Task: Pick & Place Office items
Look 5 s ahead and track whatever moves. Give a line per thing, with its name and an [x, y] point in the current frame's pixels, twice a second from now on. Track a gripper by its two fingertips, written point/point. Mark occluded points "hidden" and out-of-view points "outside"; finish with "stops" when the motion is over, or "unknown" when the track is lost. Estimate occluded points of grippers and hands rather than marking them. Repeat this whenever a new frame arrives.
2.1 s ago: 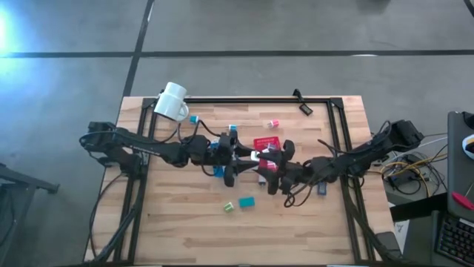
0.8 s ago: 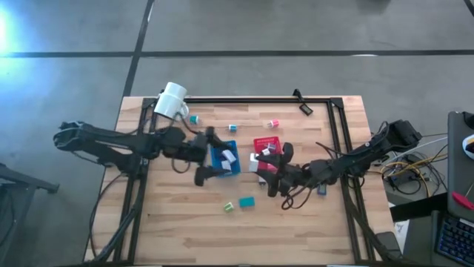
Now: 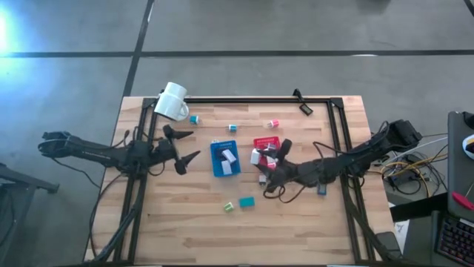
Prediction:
white charger plug: [256, 156] [266, 153] [273, 152] [270, 155] [268, 155] [266, 157] [265, 158] stops
robot's left gripper: [193, 133]/[200, 151] [193, 134]/[199, 147] [198, 146]/[198, 146] stops
robot's right gripper: [254, 161]/[258, 152] [265, 157]/[268, 148] [272, 160]/[275, 150] [272, 161]/[274, 152] [269, 159]/[271, 150] [265, 162]/[266, 153] [265, 164]/[267, 152] [264, 162]/[266, 150] [266, 158]/[269, 147] [272, 164]/[273, 153] [286, 159]/[285, 157]

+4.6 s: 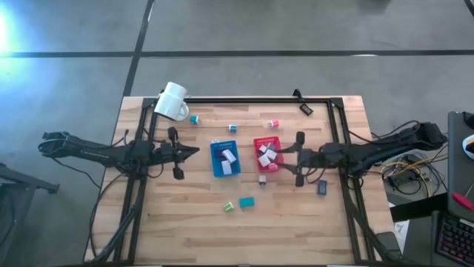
robot's right gripper: [275, 162]/[275, 153] [288, 160]/[288, 159] [285, 151]/[285, 151] [284, 149]/[284, 149] [282, 145]/[282, 145] [282, 142]/[282, 142] [300, 116]/[300, 116] [307, 108]/[308, 107] [301, 113]/[309, 107] [306, 114]/[316, 108] [302, 116]/[310, 111]

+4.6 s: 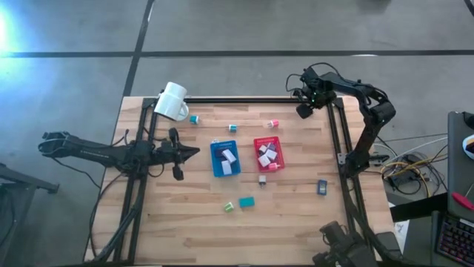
black rectangular block: [306, 110] [301, 108] [296, 106] [290, 104] [277, 123] [280, 140] [277, 147] [254, 153] [231, 159] [228, 167] [230, 171]
robot's right gripper: [307, 115]/[316, 110] [301, 116]/[309, 111] [303, 117]/[307, 114] [289, 113]/[293, 110] [272, 124]/[272, 119] [279, 149]/[280, 143] [276, 153]/[277, 146] [255, 157]/[256, 151] [234, 164]/[235, 158] [232, 168]/[232, 159] [236, 170]/[237, 159]

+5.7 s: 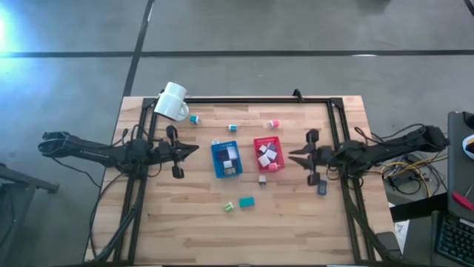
green and white charger plug: [229, 207] [229, 207] [229, 207] [229, 207] [229, 207] [229, 207] [229, 207] hidden hidden hidden [235, 192]
robot's left gripper: [199, 147]/[199, 147] [199, 147]/[199, 147] [199, 147]/[199, 148] [199, 147]/[200, 148] [204, 158]/[204, 158] [227, 186]/[227, 187] [230, 194]/[233, 204] [227, 196]/[230, 210] [229, 199]/[230, 212] [229, 203]/[229, 209] [234, 188]/[233, 194]
robot's right gripper: [289, 157]/[289, 154] [287, 156]/[287, 155] [283, 154]/[283, 154] [275, 159]/[274, 159] [266, 159]/[266, 158] [275, 153]/[275, 153] stops

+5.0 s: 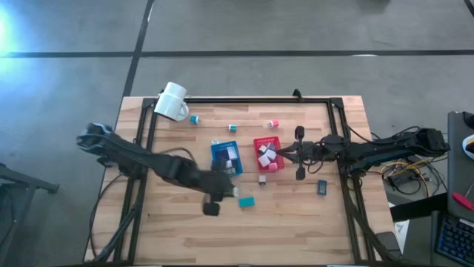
green and white charger plug: [235, 192] [212, 164] [201, 152] [211, 152] [235, 145] [251, 147] [260, 153] [264, 158] stops
robot's left gripper: [234, 188]/[233, 194] [207, 160]/[207, 167] [201, 150]/[201, 156] [201, 153]/[200, 159] [225, 143]/[225, 149] [262, 146]/[262, 152] [269, 155]/[269, 161] [264, 147]/[264, 163] [226, 134]/[225, 143] [195, 132]/[195, 133] [190, 139]/[190, 139]
robot's right gripper: [276, 152]/[276, 152] [272, 155]/[272, 155] [266, 155]/[266, 155] [276, 153]/[276, 153] [282, 151]/[282, 150] stops

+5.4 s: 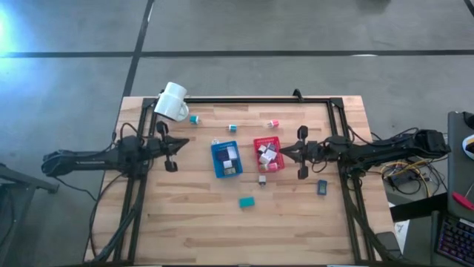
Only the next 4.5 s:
dark blue rectangular block: [322, 188] [322, 188] [322, 188] [322, 188] hidden hidden hidden hidden hidden [295, 191]
robot's right gripper: [279, 150]/[279, 150] [278, 151]/[278, 150] [272, 153]/[272, 153] [291, 159]/[291, 159] [310, 180]/[311, 176] [318, 198]/[319, 185] [322, 196]/[324, 180] [322, 196]/[325, 179] [320, 198]/[321, 182] [311, 199]/[312, 187]

